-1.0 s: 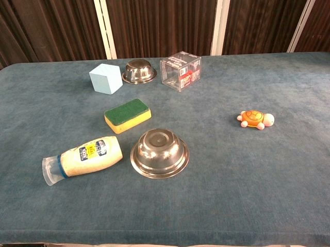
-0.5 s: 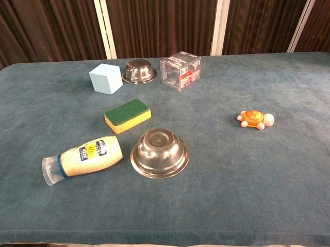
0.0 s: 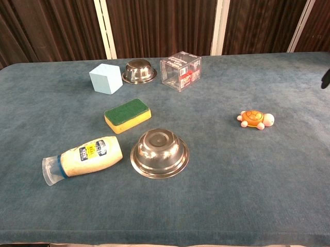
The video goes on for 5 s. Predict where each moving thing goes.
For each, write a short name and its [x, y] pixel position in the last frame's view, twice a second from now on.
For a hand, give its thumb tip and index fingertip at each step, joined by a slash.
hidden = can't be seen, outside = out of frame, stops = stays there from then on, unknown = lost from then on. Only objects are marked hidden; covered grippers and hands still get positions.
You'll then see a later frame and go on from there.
orange toy turtle: [255, 119] [255, 119] [253, 119] [247, 117] [239, 114] [238, 117] [243, 126] [243, 128] [242, 128] [245, 127] [248, 129]
right robot hand: [329, 109]/[323, 87] [284, 125]/[276, 103] [265, 130]/[261, 110] [254, 126]/[252, 107] [243, 118]/[242, 108] [242, 120]/[242, 111] [247, 136]/[239, 105] [241, 136]/[236, 110] [235, 134]/[237, 121] [239, 134]/[240, 121] [268, 147]/[267, 118]

